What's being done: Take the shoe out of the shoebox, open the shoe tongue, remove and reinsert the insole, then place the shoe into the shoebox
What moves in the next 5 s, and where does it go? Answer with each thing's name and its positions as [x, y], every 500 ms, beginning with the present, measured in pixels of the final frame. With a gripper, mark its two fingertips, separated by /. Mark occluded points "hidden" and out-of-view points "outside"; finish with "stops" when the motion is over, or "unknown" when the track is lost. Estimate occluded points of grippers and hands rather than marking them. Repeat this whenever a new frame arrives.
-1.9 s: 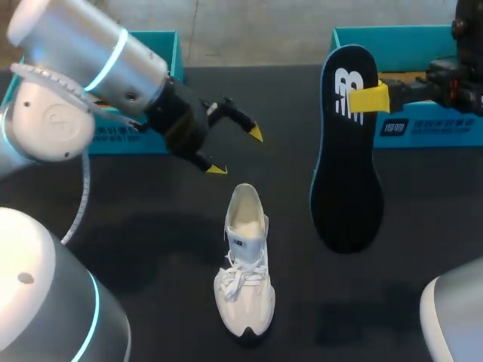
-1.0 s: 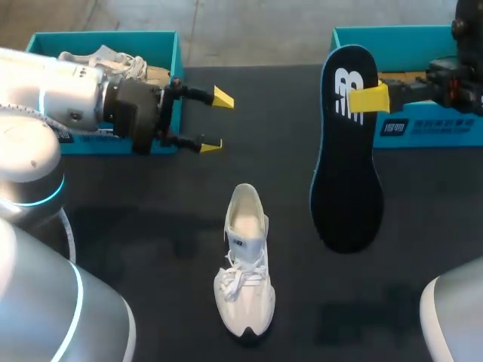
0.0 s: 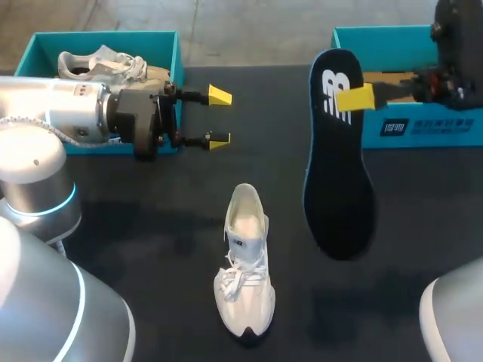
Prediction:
black and blue insole: [339, 159] [328, 117] [325, 95] [318, 103] [318, 111] [307, 107] [294, 104] [286, 107] stops
robot's left gripper: [230, 102]/[229, 137] [230, 102]/[229, 137] [230, 102]/[229, 137] [230, 102]/[229, 136] [230, 102]/[229, 136] [230, 102]/[229, 136] [230, 102]/[229, 136] [230, 102]/[229, 136] [236, 104]/[235, 136] [254, 100]/[254, 131] [270, 107]/[270, 127]
robot's right gripper: [338, 103]/[338, 103] [329, 62]/[329, 62] [321, 41]/[321, 41] [309, 45]/[309, 46] [302, 58]/[302, 59] [301, 52]/[301, 53] [281, 53]/[282, 54] [277, 58]/[277, 59] stops

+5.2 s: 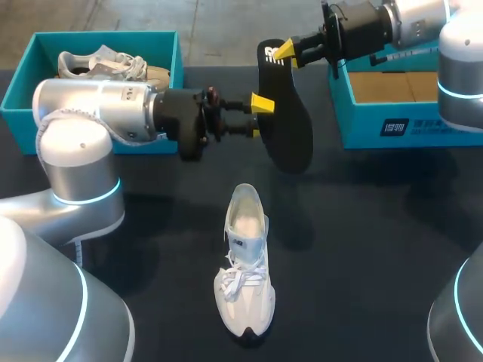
black and blue insole: [283, 109] [284, 107] [285, 106] [281, 107] [268, 109] [251, 110] [230, 111] [220, 119] [217, 115] [214, 110] [206, 101]
robot's left gripper: [273, 108]/[273, 125] [275, 116]/[275, 119] [276, 117]/[276, 118] [273, 115]/[273, 116] [260, 114]/[259, 116] [240, 114]/[240, 116] [219, 113]/[219, 115] [209, 116]/[209, 118] [201, 109]/[201, 112] [202, 105]/[202, 107] [199, 91]/[199, 94]
robot's right gripper: [275, 59]/[275, 60] [275, 59]/[275, 60] [274, 58]/[275, 59] [273, 42]/[280, 72] [277, 40]/[285, 80] [279, 54]/[286, 93] [285, 68]/[291, 107] [288, 71]/[294, 110] stops

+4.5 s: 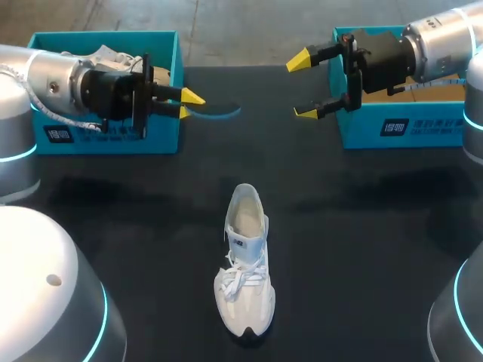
black and blue insole: [214, 110] [206, 101] [198, 92] [194, 92] [201, 104] [208, 117] [212, 123] [215, 124] stops
robot's left gripper: [202, 105]/[202, 107] [199, 91]/[199, 94] [185, 79]/[184, 81] [180, 77]/[179, 78] [188, 90]/[188, 90] [199, 95]/[198, 94] [197, 100]/[197, 98] [205, 99]/[204, 97] stops
robot's right gripper: [288, 71]/[295, 110] [288, 71]/[294, 110] [288, 71]/[294, 110] [288, 71]/[294, 110] [288, 71]/[294, 110] [288, 71]/[294, 110] [288, 71]/[295, 110] [288, 71]/[294, 110] [290, 55]/[303, 93] [274, 16]/[305, 50] [242, 3]/[287, 26]

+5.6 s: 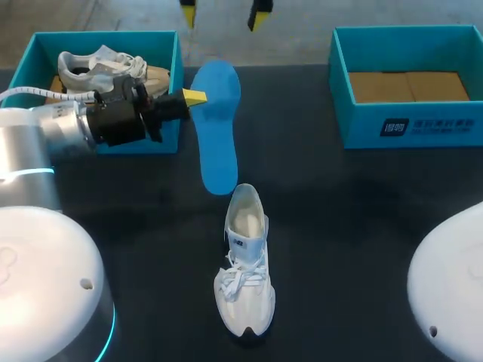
black and blue insole: [216, 124] [216, 124] [216, 124] [216, 124] [216, 124] [216, 124] [216, 124] [216, 124] [216, 124] [216, 115] [215, 92]
robot's left gripper: [206, 99]/[205, 97] [205, 99]/[205, 97] [205, 99]/[205, 97] [205, 99]/[205, 97] [205, 99]/[205, 97] [205, 99]/[205, 97] [205, 99]/[205, 97] [205, 99]/[205, 97] [205, 99]/[205, 97] [203, 91]/[203, 90] [204, 75]/[203, 75]
robot's right gripper: [191, 29]/[246, 31] [169, 46]/[225, 40] [152, 43]/[210, 37] [187, 30]/[244, 32] [222, 26]/[273, 38] [231, 32]/[273, 54] [244, 39]/[273, 68] [261, 46]/[276, 79] [268, 50]/[275, 85] stops

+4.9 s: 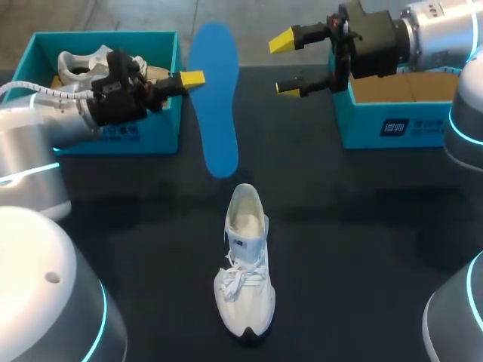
black and blue insole: [216, 97] [214, 81] [215, 78] [215, 78] [214, 79] [215, 82] [216, 89] [215, 85] stops
robot's left gripper: [204, 78]/[203, 77] [202, 70]/[202, 71] [202, 73]/[202, 74] [201, 71]/[201, 73] [203, 82]/[203, 85] [204, 85]/[205, 88] stops
robot's right gripper: [270, 51]/[277, 86] [270, 50]/[277, 86] [270, 50]/[277, 86] [270, 50]/[277, 86] [270, 50]/[276, 86] [270, 50]/[276, 86] [270, 50]/[277, 86] [270, 50]/[276, 86] [270, 50]/[276, 86] [269, 52]/[276, 87] [260, 63]/[269, 95]

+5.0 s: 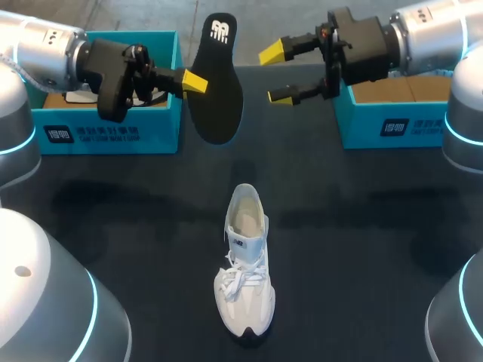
black and blue insole: [216, 82] [220, 80] [225, 81] [229, 81] [231, 81] [231, 81] [231, 81] [234, 80] [238, 80] [244, 83] [248, 86]
robot's left gripper: [205, 88]/[205, 90] [209, 87]/[209, 88] [215, 86]/[215, 88] [219, 87]/[219, 88] [221, 86]/[220, 88] [220, 85]/[220, 87] [221, 86]/[221, 87] [223, 82]/[222, 94] [213, 79]/[209, 111] [195, 93]/[184, 130] [189, 92]/[177, 130]
robot's right gripper: [260, 63]/[269, 95] [250, 69]/[259, 100] [238, 81]/[244, 101] [233, 87]/[237, 102] [232, 90]/[235, 100] [233, 92]/[235, 99] [234, 94]/[234, 95] [235, 95]/[235, 96] [241, 97]/[241, 98] [247, 103]/[248, 104] [251, 108]/[251, 109]

